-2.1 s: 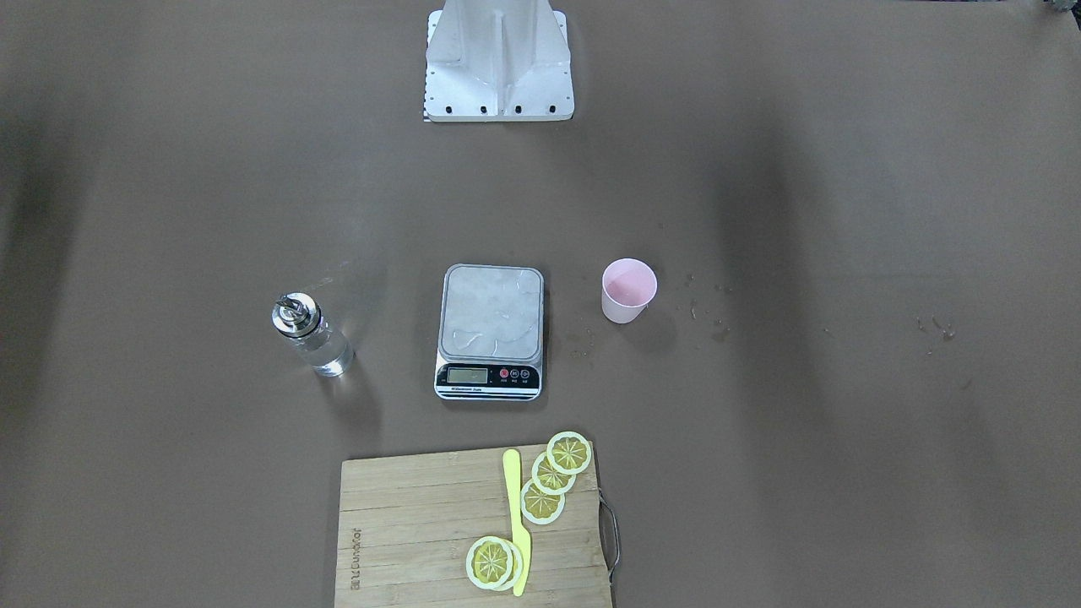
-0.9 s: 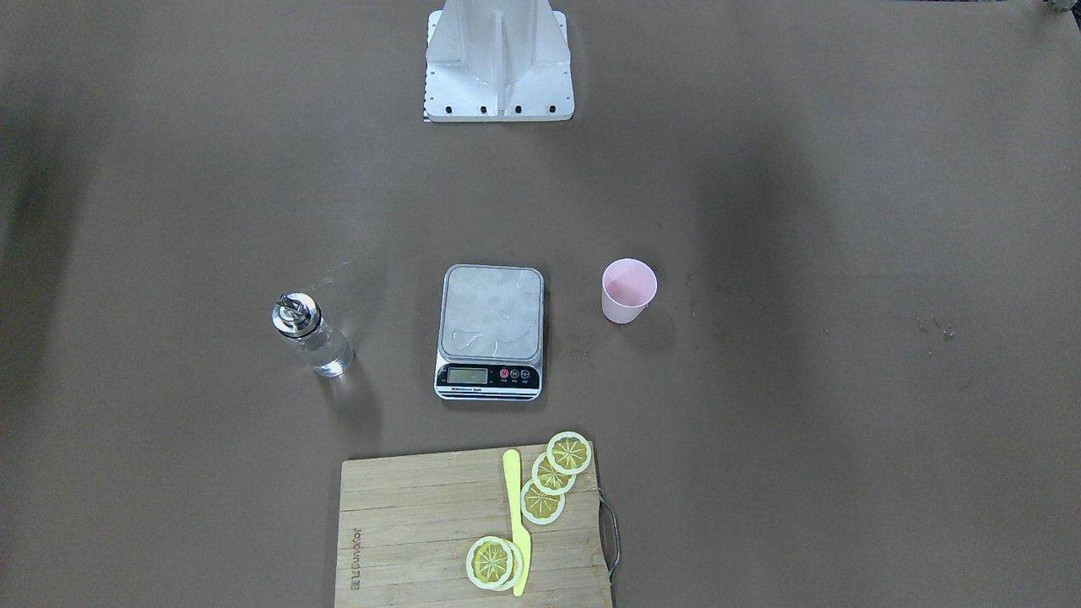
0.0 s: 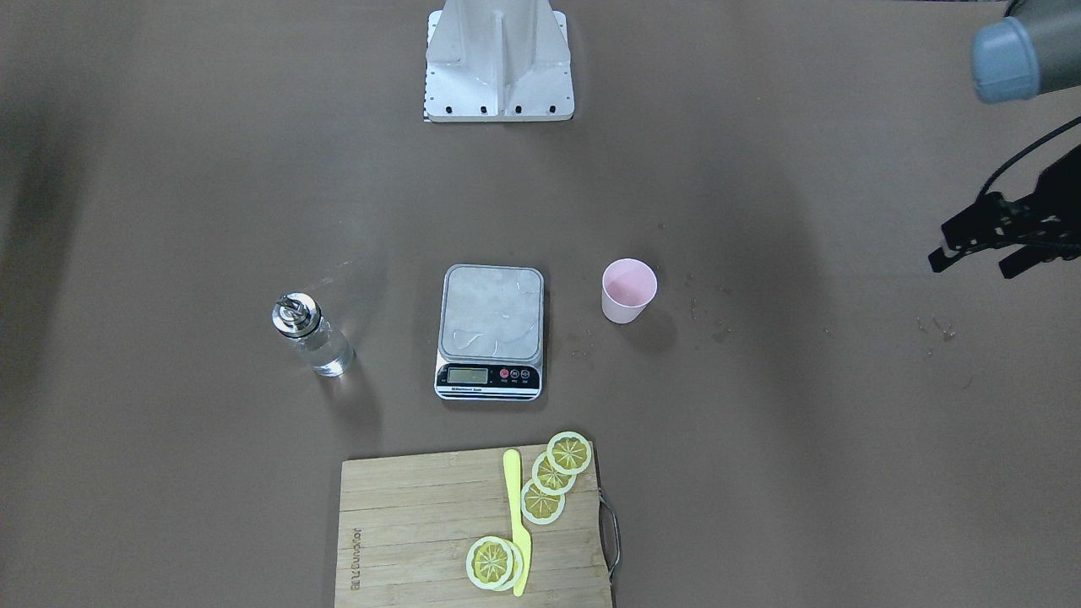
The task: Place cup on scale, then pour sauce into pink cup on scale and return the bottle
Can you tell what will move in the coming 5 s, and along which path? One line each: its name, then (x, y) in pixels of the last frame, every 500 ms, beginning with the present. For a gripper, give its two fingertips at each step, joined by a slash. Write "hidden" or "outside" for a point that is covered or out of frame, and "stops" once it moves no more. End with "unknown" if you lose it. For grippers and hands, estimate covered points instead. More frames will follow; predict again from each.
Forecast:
robot's left gripper: (999, 272)/(932, 265) (836, 265)/(770, 262) (752, 267)/(687, 264) (720, 290)/(660, 286) (703, 301)/(644, 296) (691, 300)/(633, 296) (688, 300)/(630, 295) (688, 299)/(631, 295) (686, 297)/(629, 293) (676, 295)/(625, 291) (663, 296)/(632, 293)
robot's right gripper: outside outside (24, 247)/outside (120, 248)/(49, 297) (182, 254)/(118, 306) (202, 261)/(142, 314) (206, 274)/(150, 329) (252, 298)/(201, 351) (280, 306)/(231, 358) (289, 311)/(239, 364) (298, 310)/(250, 363)

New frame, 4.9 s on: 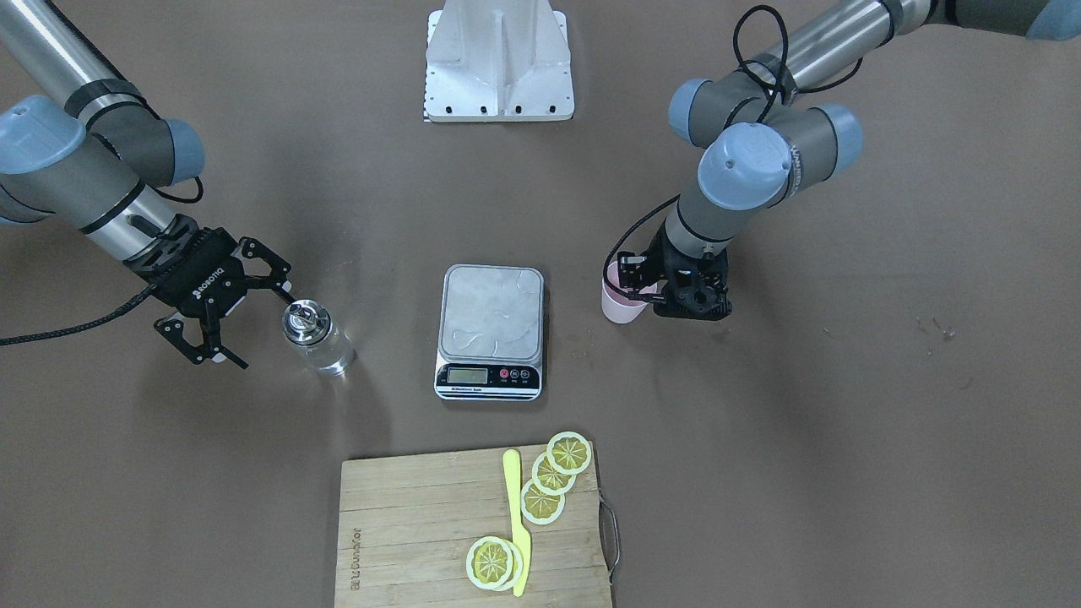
pink plastic cup: (628, 291) (628, 291) (623, 290) (602, 286) (582, 283) (556, 279) (528, 276) (509, 274) (503, 275) (497, 277) (491, 279)
robot's left gripper: (663, 296)/(632, 293) (663, 296)/(632, 293) (652, 295)/(639, 293) (636, 290)/(634, 290) (607, 285)/(606, 285) (572, 278)/(571, 278) (549, 273)/(547, 273) (532, 276)/(531, 275) (530, 277)/(528, 277) (521, 276)/(520, 276) (518, 279)/(516, 279)
robot's right gripper: (297, 311)/(247, 364) (294, 308)/(246, 359) (304, 301)/(259, 352) (315, 297)/(272, 347) (328, 298)/(285, 348) (328, 303)/(284, 353) (335, 310)/(289, 360) (342, 315)/(295, 365) (340, 323)/(294, 368) (337, 332)/(302, 366) (347, 333)/(311, 366)

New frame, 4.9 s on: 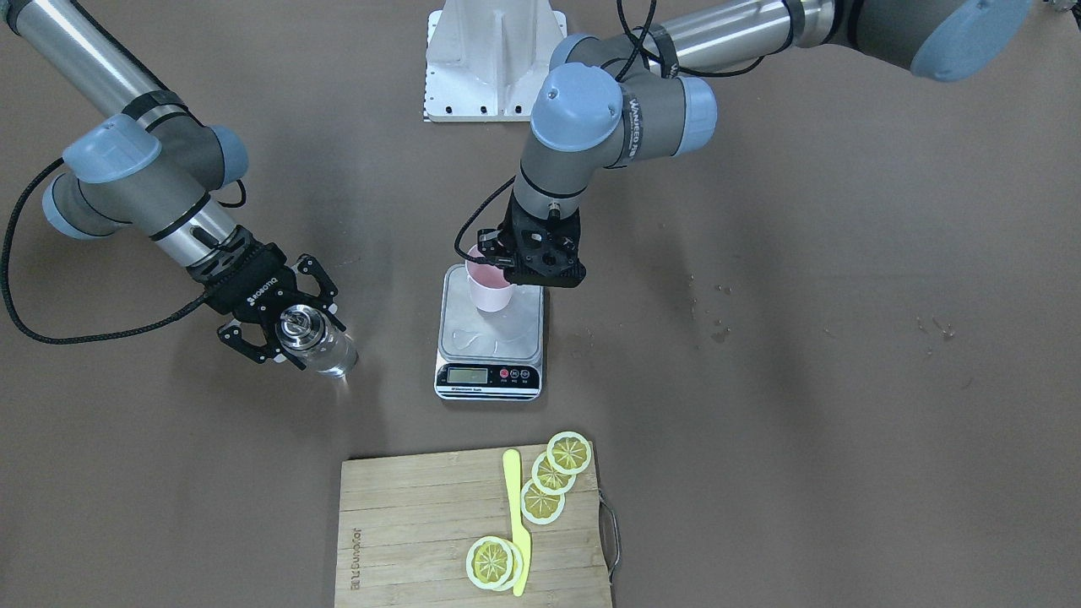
clear glass bottle with metal spout: (318, 341) (335, 340) (344, 336) (346, 329) (345, 326) (334, 330) (323, 334) (336, 335) (346, 337) stops
robot's left gripper: (518, 278)/(516, 278) (517, 280)/(515, 280) (518, 286)/(516, 286) (538, 292)/(500, 289) (562, 287)/(500, 281) (634, 272)/(568, 264) (740, 283)/(670, 272) (830, 298)/(759, 285) (862, 300)/(792, 287) (880, 300)/(810, 288) (954, 294)/(885, 281)
robot's right gripper: (341, 333)/(306, 366) (363, 333)/(326, 365) (368, 332)/(331, 365) (372, 333)/(334, 364) (375, 316)/(334, 347) (352, 329)/(309, 360) (348, 332)/(303, 362) (356, 332)/(314, 361) (373, 332)/(335, 357) (369, 333)/(337, 355) (380, 333)/(356, 354)

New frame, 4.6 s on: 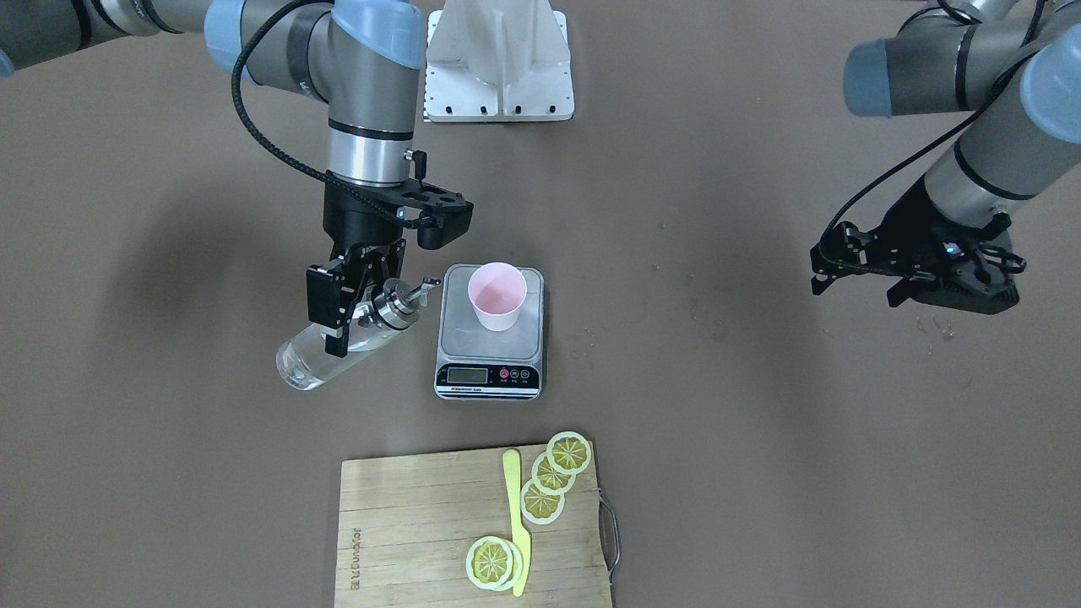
clear glass bottle with metal spout: (346, 339) (353, 341) (359, 343) (363, 343) (364, 339) (371, 331) (378, 323) (378, 323) (377, 324) (370, 337) (361, 356)
robot's left gripper: (887, 300)/(818, 288) (962, 293)/(894, 280) (995, 289)/(926, 275) (1007, 285)/(938, 272) (1046, 282)/(978, 271) (1074, 295)/(1009, 282) outside/(1022, 276) stops
robot's right gripper: (369, 333)/(338, 355) (383, 333)/(360, 355) (386, 337)/(372, 358) (372, 337)/(368, 357) (373, 334)/(374, 352) (377, 327)/(382, 343) (383, 320)/(391, 334) (384, 320)/(392, 334) (382, 322)/(390, 336) (389, 331)/(391, 346) (383, 351)/(371, 371)

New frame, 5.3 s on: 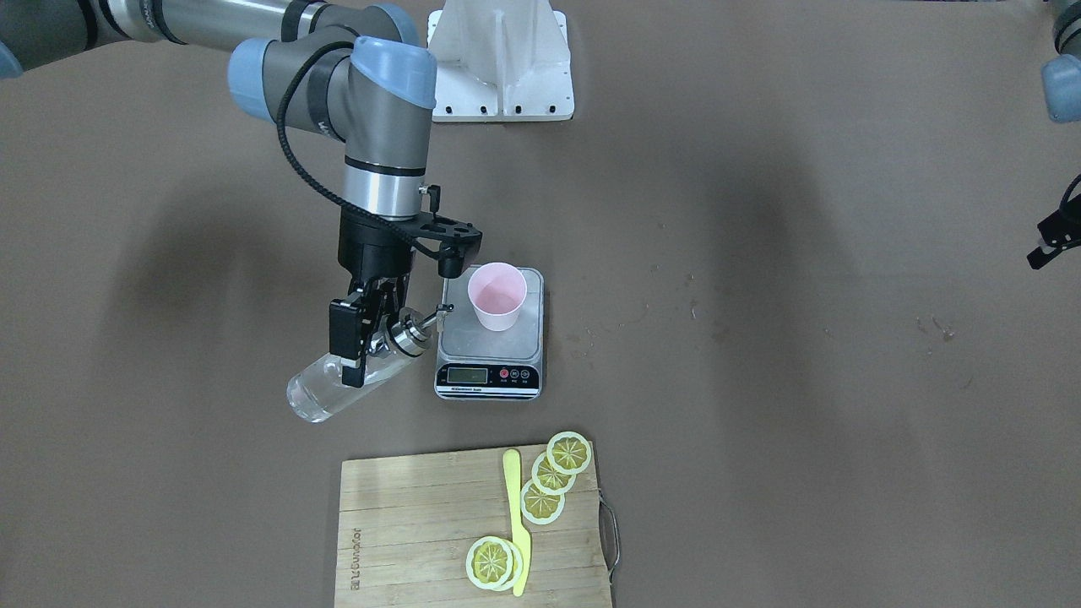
clear glass bottle with metal spout: (356, 367) (306, 382) (256, 398) (220, 397) (190, 391) (156, 380) (126, 367) (114, 364) (106, 369) (103, 380) (106, 382)
robot's left gripper: outside/(1033, 265) outside/(1049, 253) outside/(1061, 243) stops
robot's right gripper: (377, 362)/(354, 385) (342, 386)/(306, 416) (281, 400)/(236, 433) (238, 399)/(184, 430) (217, 391)/(163, 419) (190, 378)/(136, 404) (154, 360)/(101, 385) (143, 356)/(91, 380) (132, 369)/(79, 392) (132, 378)/(79, 401) (136, 379)/(84, 403)

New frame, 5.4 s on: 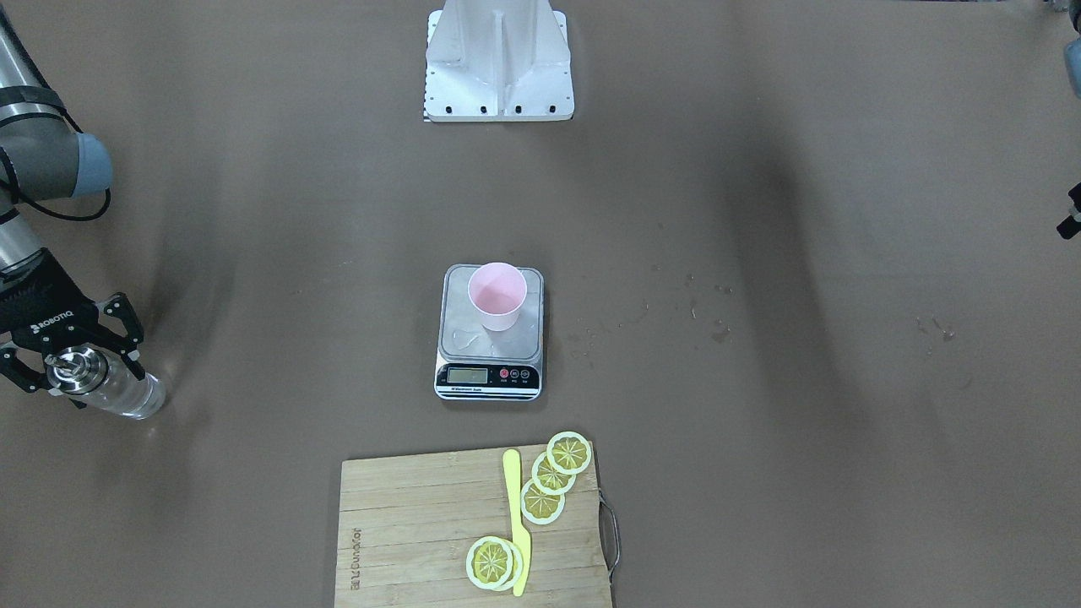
robot's left gripper: outside/(1063, 236) outside/(1063, 236) outside/(1063, 237) outside/(1063, 237) outside/(1063, 237) outside/(1064, 236) outside/(1065, 235) outside/(1078, 233) outside outside outside
robot's right gripper: (139, 379)/(86, 403) (140, 380)/(86, 405) (144, 374)/(75, 406) (138, 366)/(64, 399) (124, 352)/(51, 385) (98, 307)/(25, 337) (23, 253)/outside outside outside outside outside

